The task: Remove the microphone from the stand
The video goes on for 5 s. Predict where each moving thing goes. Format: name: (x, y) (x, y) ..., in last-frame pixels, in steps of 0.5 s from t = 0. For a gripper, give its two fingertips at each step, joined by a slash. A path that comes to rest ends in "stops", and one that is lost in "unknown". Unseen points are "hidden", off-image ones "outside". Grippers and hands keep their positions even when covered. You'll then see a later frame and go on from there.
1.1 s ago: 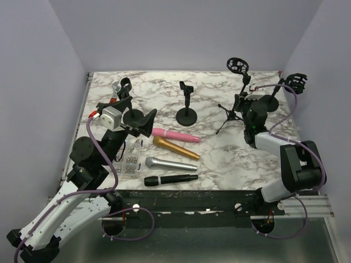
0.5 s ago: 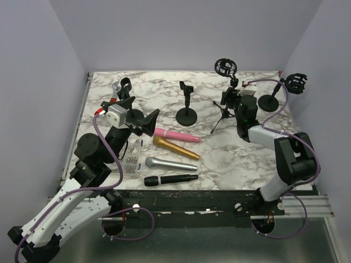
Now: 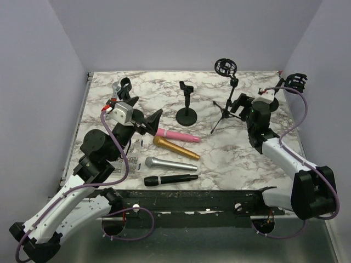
robot's left gripper: (139, 97)/(161, 109) (141, 96)/(164, 108) (143, 96)/(165, 108) (143, 96)/(165, 109) (143, 97)/(165, 109) (144, 97)/(165, 109) (144, 97)/(166, 109) stops
robot's right gripper: (236, 101)/(254, 107) (235, 105)/(242, 116) (232, 102)/(230, 111) (232, 105)/(230, 109) (232, 104)/(230, 108) (232, 103)/(230, 106) (232, 102)/(231, 105) (232, 103)/(232, 103) (229, 101)/(229, 101) (232, 102)/(236, 103) (230, 95)/(232, 101)

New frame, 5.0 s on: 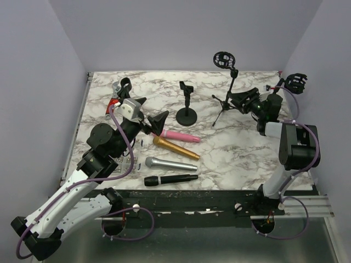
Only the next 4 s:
black tripod microphone stand with shock mount: (227, 89) (227, 89) (227, 89) (226, 88) (226, 90) (228, 93) (229, 99) stops
robot's left gripper: (147, 98)/(168, 111) (148, 98)/(169, 111) (148, 98)/(169, 111) (149, 98)/(170, 111) (150, 98)/(170, 111) (150, 98)/(171, 111) (150, 98)/(171, 111) (150, 99)/(171, 111) (123, 93)/(147, 107)
robot's right gripper: (230, 95)/(232, 101) (229, 96)/(228, 100) (232, 96)/(231, 99) (231, 97)/(231, 98) (232, 100)/(233, 101) (231, 105)/(232, 105) (229, 103)/(243, 104) (229, 86)/(247, 89) (255, 87)/(274, 93)

